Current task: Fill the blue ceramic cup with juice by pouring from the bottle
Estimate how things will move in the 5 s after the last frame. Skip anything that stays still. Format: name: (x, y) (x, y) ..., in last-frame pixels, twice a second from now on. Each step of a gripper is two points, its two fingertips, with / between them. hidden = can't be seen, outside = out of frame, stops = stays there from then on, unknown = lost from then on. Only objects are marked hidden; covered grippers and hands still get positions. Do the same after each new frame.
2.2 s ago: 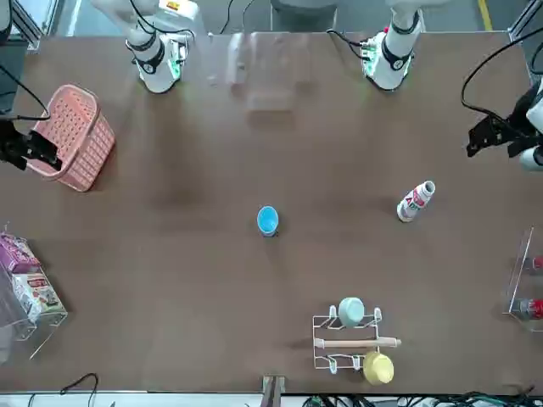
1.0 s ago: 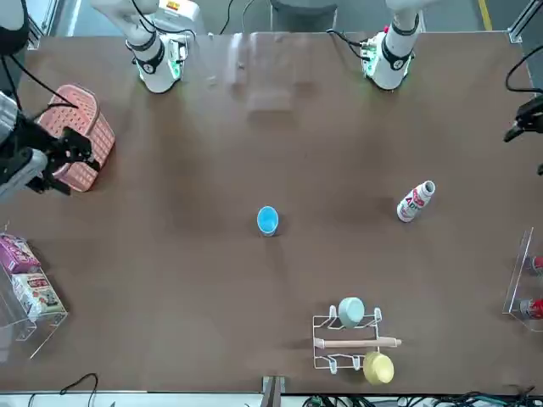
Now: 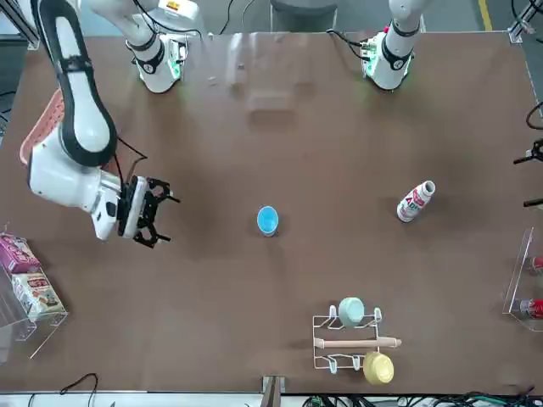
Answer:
white juice bottle with pink label: (415, 202) (415, 202) (415, 202) (415, 202) (415, 202) (414, 202) (414, 202) (413, 203) (414, 205) (411, 207) (392, 209)
left gripper: (180, 201)/(170, 240) (209, 212)/(203, 247) (226, 207)/(221, 240) (243, 201)/(239, 234) (251, 204)/(246, 236) (256, 208)/(251, 240) (260, 212)/(255, 244) (262, 213)/(257, 244) (266, 210)/(260, 241) (271, 209)/(266, 236) (271, 209)/(266, 235)
right gripper: (513, 162)/(524, 204) (490, 170)/(492, 210) (467, 176)/(468, 213) (443, 182)/(443, 216) (429, 185)/(429, 218) (419, 187)/(419, 219) (410, 189)/(410, 220) (407, 191)/(406, 218) (408, 193)/(407, 217) (405, 197)/(403, 219) (388, 200)/(383, 222)

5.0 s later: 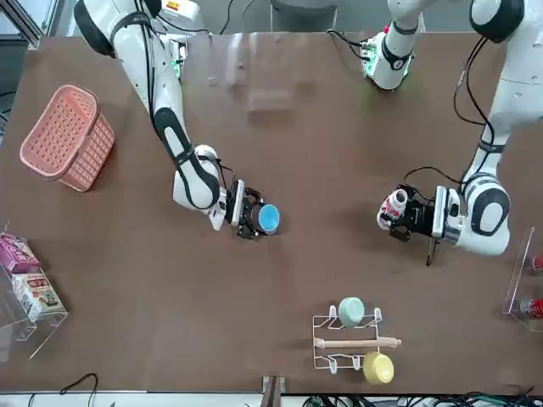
white juice bottle with pink label: (392, 209) (377, 220) (359, 226) (343, 228) (320, 228) (312, 224) (307, 218) (305, 214) stops
right gripper: (388, 200)/(383, 222) (371, 211)/(367, 232) (352, 216)/(349, 238) (336, 216)/(333, 238) (313, 217)/(310, 239) (305, 215)/(302, 236) (301, 209)/(299, 230) (300, 204)/(299, 225) stops

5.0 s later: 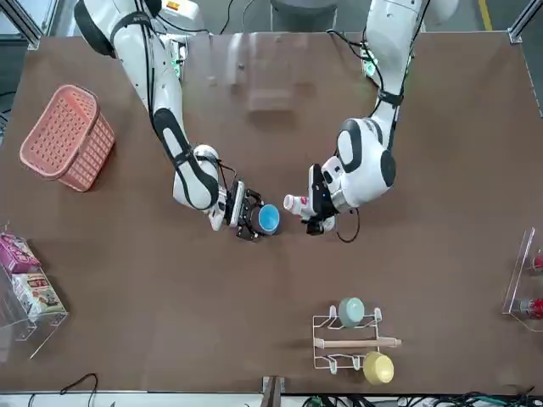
right gripper: (301, 202)/(301, 222) (300, 201)/(301, 221) (299, 201)/(300, 222) (297, 202)/(299, 222) (295, 203)/(297, 223) (293, 204)/(296, 224) (291, 204)/(296, 224) stops

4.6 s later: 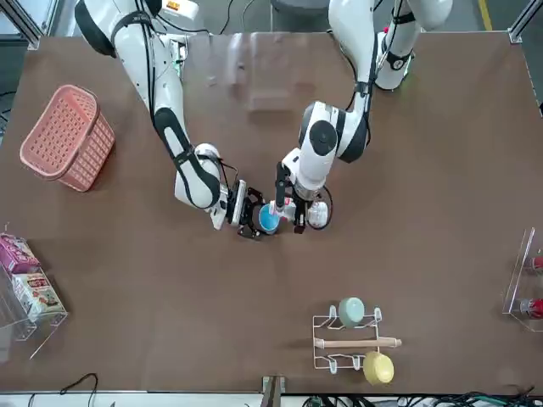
white juice bottle with pink label: (300, 212) (300, 213) (300, 215) (300, 216) (300, 217) (301, 217) (301, 218) (301, 219) (306, 222) (321, 221) (337, 220)
right gripper: (288, 203)/(295, 225) (288, 205)/(297, 226) (288, 206)/(298, 227) (288, 207)/(299, 228) (288, 208)/(299, 229) (289, 208)/(299, 230) (289, 209)/(298, 230) (290, 210)/(297, 231) (296, 212)/(301, 234) (314, 210)/(316, 232) (333, 209)/(331, 231)

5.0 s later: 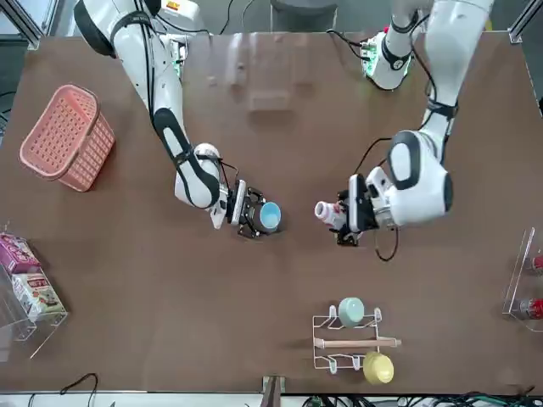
white juice bottle with pink label: (337, 220) (388, 198) (428, 176) (433, 186) (426, 194) (421, 199) (420, 200) (419, 201) stops
left gripper: (273, 207)/(269, 233) (273, 207)/(268, 233) (271, 203)/(266, 235) (271, 203)/(266, 235) (268, 203)/(262, 234) (261, 204)/(253, 236) (246, 207)/(238, 240) (228, 212)/(218, 246) (195, 227)/(178, 257) (162, 242)/(138, 268) (122, 247)/(105, 264)
right gripper: (333, 209)/(331, 231) (380, 188)/(377, 211) (423, 167)/(418, 189) (429, 176)/(424, 198) (422, 184)/(418, 206) (418, 189)/(414, 211) (416, 190)/(412, 212) (415, 191)/(412, 213) (416, 189)/(415, 216) (418, 188)/(418, 219) (422, 187)/(423, 220)

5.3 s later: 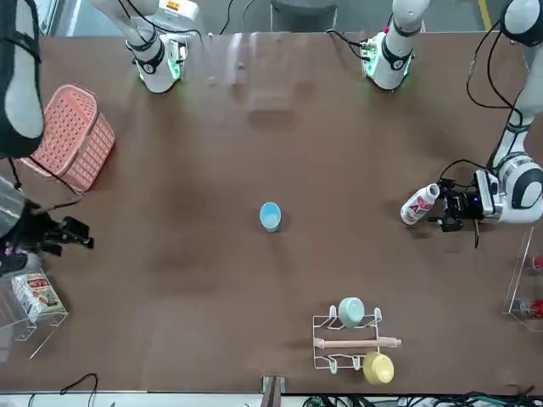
left gripper: (92, 241)/(92, 248) (64, 218)/(62, 227) (68, 199)/(65, 208) (81, 182)/(78, 191) stops
right gripper: (427, 187)/(428, 220) (440, 187)/(444, 219) (454, 185)/(457, 220) (455, 185)/(457, 226) (453, 190)/(462, 233) (440, 186)/(459, 226) (435, 174)/(462, 204) (429, 162)/(464, 183) (427, 155)/(467, 169) (431, 158)/(471, 166) (435, 160)/(474, 163)

